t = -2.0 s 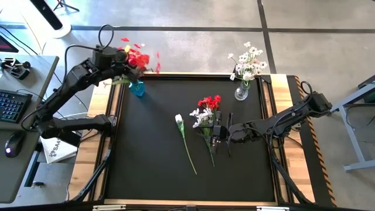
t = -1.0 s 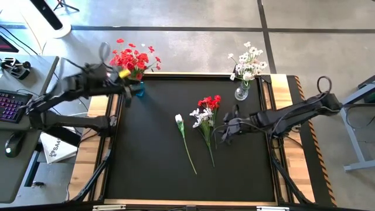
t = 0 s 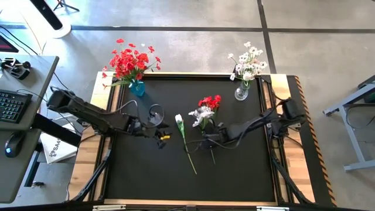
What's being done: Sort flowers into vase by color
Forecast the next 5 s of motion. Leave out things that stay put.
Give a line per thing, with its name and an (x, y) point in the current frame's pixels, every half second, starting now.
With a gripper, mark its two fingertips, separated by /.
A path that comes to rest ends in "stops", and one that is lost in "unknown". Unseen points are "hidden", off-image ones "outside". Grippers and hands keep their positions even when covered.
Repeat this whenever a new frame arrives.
white flower bunch: (204, 123) (203, 123) (202, 127) (201, 127) (201, 128) (201, 128) (203, 128) (205, 126) (208, 122) (206, 119) (219, 111)
left gripper: (172, 133)/(168, 141) (175, 135)/(168, 144) (173, 136)/(166, 144) (183, 133)/(178, 142) (194, 131)/(189, 140) (200, 130)/(197, 138) (200, 131)/(199, 135) (201, 131)/(200, 133) (200, 127)/(200, 129) (200, 125)/(200, 127) (197, 126)/(197, 127)
right gripper: (208, 136)/(205, 146) (209, 139)/(208, 141) (206, 137)/(206, 138) (205, 135)/(205, 137) (204, 134)/(204, 136) (203, 134)/(203, 135) (203, 133)/(203, 135) (204, 130)/(202, 134) (205, 122)/(201, 131) (202, 119)/(198, 128) (209, 119)/(208, 123)

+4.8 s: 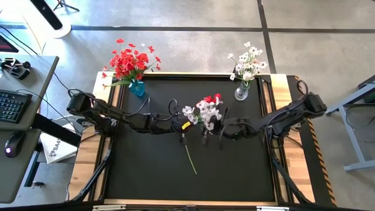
white flower bunch: (203, 117) (241, 103) (272, 90) (273, 87) (268, 82) (255, 73) (251, 71) (250, 70) (245, 69) (235, 68) (232, 67)
clear glass vase with white flowers: (243, 88) (243, 88) (243, 88) (243, 88) (242, 88) (241, 87) (238, 87) (235, 87) (231, 87) (227, 88) (225, 87)
left gripper: (199, 125)/(199, 127) (195, 126)/(195, 128) (191, 128)/(191, 129) (191, 127)/(191, 129) (190, 127)/(190, 129) (190, 127)/(190, 129) (190, 127)/(190, 129) (190, 127)/(190, 129) (191, 125)/(190, 129) (191, 119)/(190, 131) (191, 118)/(190, 131)
right gripper: (198, 122)/(196, 127) (227, 115)/(226, 118) (249, 109)/(249, 111) (248, 103)/(247, 105) (245, 96)/(244, 98) (241, 87)/(240, 89) (238, 86)/(237, 87) (234, 86)/(234, 88) (230, 87)/(229, 89) (224, 87)/(224, 89) (222, 87)/(221, 89)

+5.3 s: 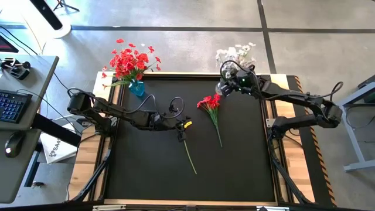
white flower bunch: (230, 67) (227, 66) (224, 66) (224, 65) (224, 64) (224, 64) (224, 64) (226, 64) (230, 62) (235, 61) (239, 62)
clear glass vase with white flowers: (224, 86) (223, 85) (223, 85) (223, 85) (223, 84) (223, 84) (223, 84) (225, 84) (230, 83) (235, 82) (238, 83)
left gripper: (191, 118)/(190, 131) (191, 118)/(190, 131) (191, 119)/(190, 131) (191, 119)/(190, 131) (190, 119)/(189, 131) (186, 121)/(183, 132) (182, 121)/(178, 133) (179, 120)/(175, 132) stops
right gripper: (220, 86)/(219, 88) (219, 85)/(219, 88) (218, 83)/(218, 88) (217, 80)/(216, 89) (218, 79)/(215, 92) (221, 89)/(219, 100) (223, 91)/(221, 101) (223, 85)/(222, 95) (227, 85)/(226, 93) (231, 85)/(230, 91) (234, 86)/(233, 91)

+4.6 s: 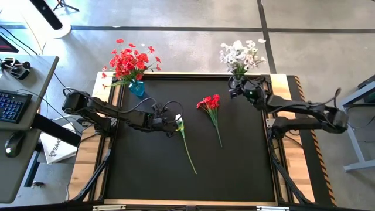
white flower bunch: (236, 60) (240, 63) (244, 65) (239, 66) (241, 67) (244, 67) stops
red flower bunch: (212, 111) (212, 111) (212, 111) (212, 111) (212, 111) (212, 111) (212, 111) (212, 111) (211, 112) (207, 114) (198, 117)
clear glass vase with white flowers: (236, 81) (239, 83) (242, 85) stops
left gripper: (177, 120)/(172, 132) (177, 120)/(172, 132) (177, 120)/(172, 132) (177, 120)/(172, 132) (177, 120)/(172, 132) (177, 120)/(172, 132) (177, 120)/(172, 132) (171, 119)/(166, 132) (167, 119)/(162, 132) (162, 119)/(157, 132) (163, 119)/(158, 132)
right gripper: (232, 85)/(231, 90) (234, 86)/(233, 92) (237, 87)/(235, 93) (235, 88)/(233, 94) (235, 87)/(234, 93) (236, 87)/(235, 94) (237, 87)/(237, 98) (233, 102)/(231, 113) (222, 115)/(220, 121) (212, 122)/(211, 124) (206, 123)/(206, 124)

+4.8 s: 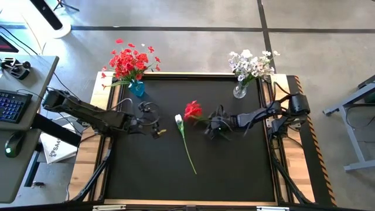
red flower bunch: (200, 117) (195, 117) (189, 118) (184, 119) (184, 117) (183, 116) (152, 97) (121, 76) (120, 67) (123, 65) (126, 66)
left gripper: (158, 119)/(152, 132) (170, 120)/(167, 132) (182, 122)/(181, 132) (190, 122)/(192, 132) (188, 121)/(189, 127) (185, 120)/(185, 122) (164, 110)/(164, 111) (142, 97)/(141, 99) (138, 84)/(137, 86) (139, 80)/(138, 81) (139, 79)/(138, 81)
right gripper: (209, 123)/(209, 124) (202, 123)/(202, 125) (196, 123)/(196, 125) (190, 123)/(191, 125) (191, 120)/(191, 125) (191, 117)/(191, 125) (194, 115)/(193, 123) stops

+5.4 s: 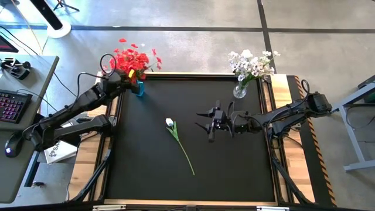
white tulip: (179, 141) (179, 141) (179, 141) (179, 141) (179, 141) (179, 141) (179, 141) (186, 137) (203, 126) (226, 126) (214, 131)
left gripper: (138, 77)/(138, 79) (138, 77)/(137, 79) (141, 78)/(140, 80) (140, 76)/(140, 80) (135, 73)/(137, 81) (130, 71)/(133, 81) (130, 73)/(135, 83) (142, 82)/(146, 93) (162, 98)/(163, 113) (192, 120)/(191, 134) (204, 128)/(202, 139)
right gripper: (196, 114)/(195, 123) (196, 114)/(195, 123) (196, 114)/(195, 123) (196, 114)/(195, 123) (196, 117)/(195, 125) (190, 122)/(189, 131) (180, 130)/(178, 137) (184, 131)/(183, 135) (202, 124)/(202, 126) (224, 127)/(224, 129) (213, 132)/(213, 134)

